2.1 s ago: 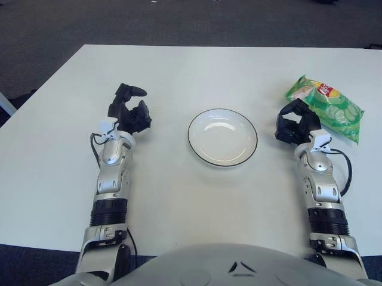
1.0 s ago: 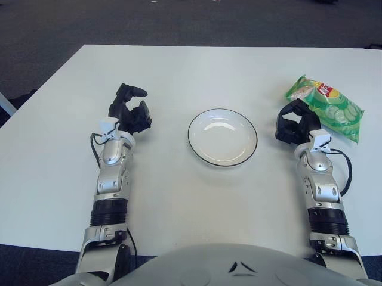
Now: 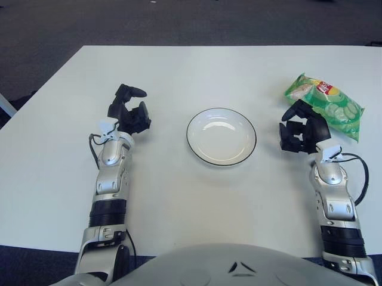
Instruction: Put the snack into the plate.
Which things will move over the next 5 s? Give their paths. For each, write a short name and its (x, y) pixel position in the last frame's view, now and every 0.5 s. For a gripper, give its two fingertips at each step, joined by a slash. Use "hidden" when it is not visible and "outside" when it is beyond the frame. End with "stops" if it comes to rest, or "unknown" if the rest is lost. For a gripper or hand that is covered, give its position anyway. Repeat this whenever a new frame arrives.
right gripper: (281, 123)/(282, 120) (295, 114)/(302, 107) (312, 104)/(321, 93) (327, 93)/(337, 76) (332, 93)/(341, 61) (331, 95)/(341, 55) (327, 94)/(335, 58) (321, 97)/(328, 65) (315, 101)/(321, 71) (309, 106)/(314, 77) (311, 106)/(318, 80)

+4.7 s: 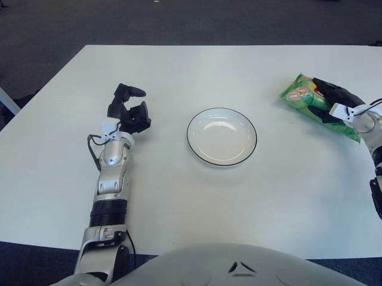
green chip bag: (322, 105) (326, 103) (329, 101) (324, 94) (320, 87) (303, 74) (286, 61) (258, 64) (238, 79) (230, 95) (231, 110)
right gripper: (308, 107)/(312, 79) (313, 106)/(322, 81) (316, 104)/(328, 82) (312, 97)/(321, 74) (309, 91)/(315, 67) (293, 82)/(295, 53) (277, 72)/(275, 40) (255, 76)/(247, 44) (241, 89)/(227, 61) (237, 102)/(218, 77) (238, 116)/(215, 94)

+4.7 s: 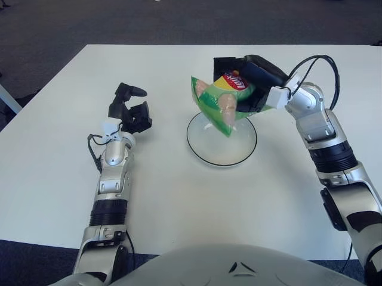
green chip bag: (229, 101) (233, 116) (237, 131) (238, 137) (239, 138) (239, 138) (240, 135) stops
right gripper: (235, 107)/(215, 83) (240, 122)/(215, 101) (245, 138)/(216, 119) (248, 146)/(213, 127) (250, 151)/(208, 129) (252, 153)/(204, 127) (252, 142)/(203, 107) (250, 114)/(210, 72) (252, 79)/(219, 45) (251, 72)/(217, 42) (250, 72)/(216, 42)

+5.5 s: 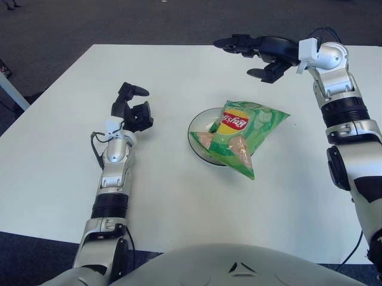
green chip bag: (240, 135) (240, 135) (240, 135) (237, 134) (235, 134) (236, 134) (236, 135) (236, 135) (234, 135) (229, 134) (225, 134)
right gripper: (247, 72)/(213, 43) (247, 72)/(213, 42) (249, 66)/(218, 38) (269, 81)/(258, 67) (274, 91)/(276, 84) (279, 95)/(280, 90) (287, 99)/(288, 96) (293, 99)/(293, 97) (291, 103)/(291, 100) (286, 108)/(287, 105) (286, 107)/(285, 105)

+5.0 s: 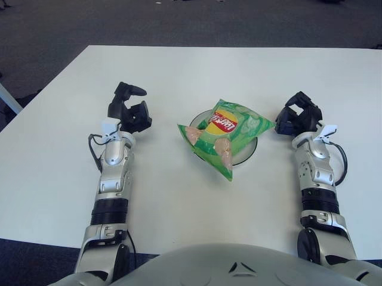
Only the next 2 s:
right gripper: (286, 107)/(285, 105) (290, 106)/(287, 104) (294, 104)/(289, 104) stops

